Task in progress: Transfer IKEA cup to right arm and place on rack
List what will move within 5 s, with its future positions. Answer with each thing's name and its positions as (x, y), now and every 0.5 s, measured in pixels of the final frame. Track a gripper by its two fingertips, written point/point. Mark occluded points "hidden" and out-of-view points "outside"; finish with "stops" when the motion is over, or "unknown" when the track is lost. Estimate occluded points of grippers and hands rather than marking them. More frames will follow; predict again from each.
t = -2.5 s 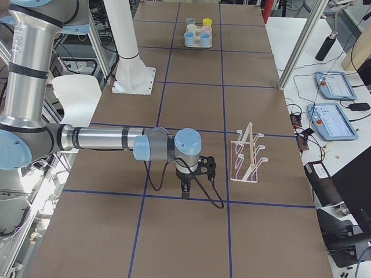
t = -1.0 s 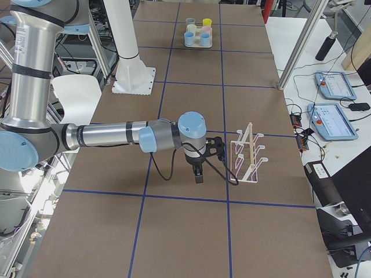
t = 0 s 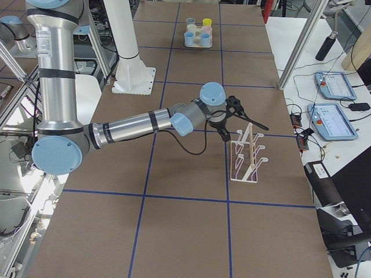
yellow cup: (207, 24) (207, 24) (207, 24) (207, 24) (207, 24) (207, 24) (207, 24) (207, 24) (210, 18) (212, 12) (214, 7)
robot's left gripper: outside outside outside/(212, 0) (208, 4)/(205, 8) (206, 9)/(204, 13) (210, 12)/(209, 17) (210, 16)/(208, 20) (208, 20)/(208, 22) (209, 20)/(209, 20) (214, 8)/(214, 8) (217, 1)/(217, 1)
robot's right gripper: (215, 123)/(224, 138) (216, 85)/(227, 97) (217, 69)/(228, 77) (216, 57)/(226, 65) (213, 54)/(223, 61) (210, 52)/(221, 60) (210, 54)/(220, 61) (210, 54)/(220, 62) (208, 53)/(219, 61) (206, 51)/(216, 58) (202, 51)/(214, 57)

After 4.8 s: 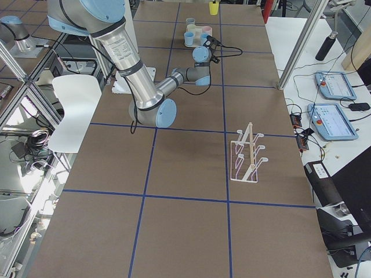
yellow cup: (214, 8) (214, 6) (211, 16) (208, 26) (206, 31) (203, 37) (202, 39) (202, 39) (202, 39) (202, 39) (210, 45)
robot's left gripper: (215, 4)/(215, 4) (215, 2)/(215, 2) (210, 14)/(210, 14) (205, 29)/(205, 29) (201, 37)/(201, 37) (201, 39)/(201, 39) (201, 41)/(201, 41) (200, 41)/(200, 41) (200, 41)/(201, 40) (201, 37)/(204, 33) (208, 30)/(210, 26)
robot's right gripper: (204, 51)/(215, 58) (200, 51)/(212, 55) (197, 48)/(210, 53) (196, 47)/(209, 51) (195, 46)/(208, 49) (195, 46)/(207, 49) (194, 45)/(207, 48) (196, 45)/(205, 47) (196, 44)/(205, 46) (197, 45)/(206, 47) (201, 45)/(210, 48)

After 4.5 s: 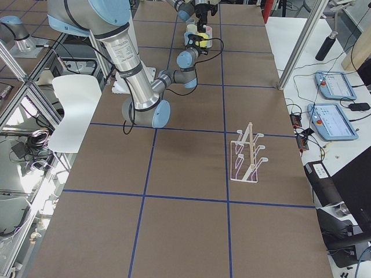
yellow cup: (202, 39) (210, 45) (218, 51) (227, 58) (247, 77) (266, 96) (272, 116) (273, 136) (270, 139) (266, 143) (263, 147)
robot's left gripper: (201, 37)/(204, 33) (208, 30)/(210, 26) (213, 21)/(212, 20) (220, 2)/(217, 6) outside stops
robot's right gripper: (197, 45)/(206, 47) (201, 45)/(210, 48) (209, 48)/(218, 49) (225, 62)/(235, 59) (249, 79)/(260, 71) (269, 100)/(279, 91) (280, 127)/(288, 117) (275, 142)/(284, 133) (270, 147)/(278, 139) (266, 150)/(273, 142) (263, 152)/(271, 144)

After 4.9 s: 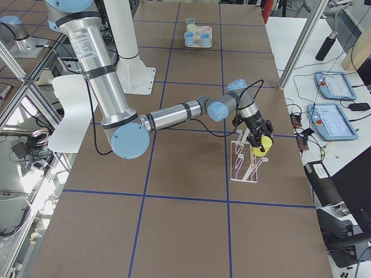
pink cup: (206, 31) (206, 31) (206, 31) (206, 31) (206, 31) (206, 31) (206, 31) (206, 31) (207, 30) (209, 24) (213, 19)
robot's left gripper: outside outside outside outside outside (216, 5)/(214, 10) (209, 19)/(209, 24) (207, 25)/(207, 29) (207, 27)/(207, 27) (210, 20)/(210, 20) (213, 13)/(213, 13)
robot's right gripper: (263, 151)/(271, 144) (262, 151)/(270, 143) (262, 148)/(272, 137) (262, 126)/(274, 114) (244, 105)/(260, 98) (220, 86)/(235, 87) (210, 80)/(223, 83) (208, 79)/(222, 83) (208, 79)/(221, 83) (206, 79)/(219, 83) (203, 79)/(217, 81)

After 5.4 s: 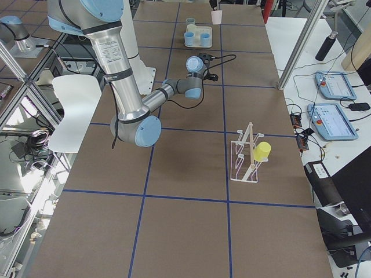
pink cup: (216, 17) (209, 29) (203, 40) (198, 49) (197, 52) (197, 53) (197, 53) (198, 54) (203, 58) (209, 61) (218, 66)
robot's left gripper: (216, 14)/(216, 14) (210, 26)/(210, 26) (198, 41)/(199, 41) (196, 49)/(196, 48) (196, 52)/(196, 52) (195, 53)/(195, 53) (195, 54)/(195, 54) (195, 53)/(195, 53) (196, 51)/(199, 47) (203, 41)/(205, 39) (206, 25)/(206, 27)
robot's right gripper: (201, 77)/(214, 79) (195, 70)/(208, 73) (192, 66)/(205, 70) (190, 61)/(203, 65) (189, 60)/(202, 64) (189, 59)/(201, 63) (190, 59)/(200, 62) (191, 58)/(200, 60) (191, 59)/(201, 62) (201, 64)/(210, 67) (210, 70)/(220, 70)

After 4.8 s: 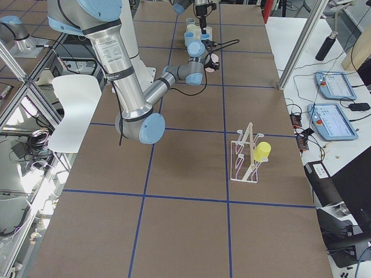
pink cup: (212, 63) (227, 71) (242, 81) (256, 95) (269, 108) (269, 117) (268, 125) (266, 131) (263, 134) (261, 137) (259, 140)
robot's left gripper: (204, 33)/(205, 34) (210, 14)/(208, 18) (212, 2)/(209, 8) outside/(208, 2) stops
robot's right gripper: (206, 68)/(216, 69) (218, 75)/(229, 73) (241, 86)/(252, 80) (261, 98)/(270, 89) (271, 113)/(278, 103) (274, 127)/(281, 116) (271, 132)/(278, 122) (267, 138)/(274, 128) (264, 139)/(271, 130) (263, 140)/(269, 130) (261, 140)/(269, 128)

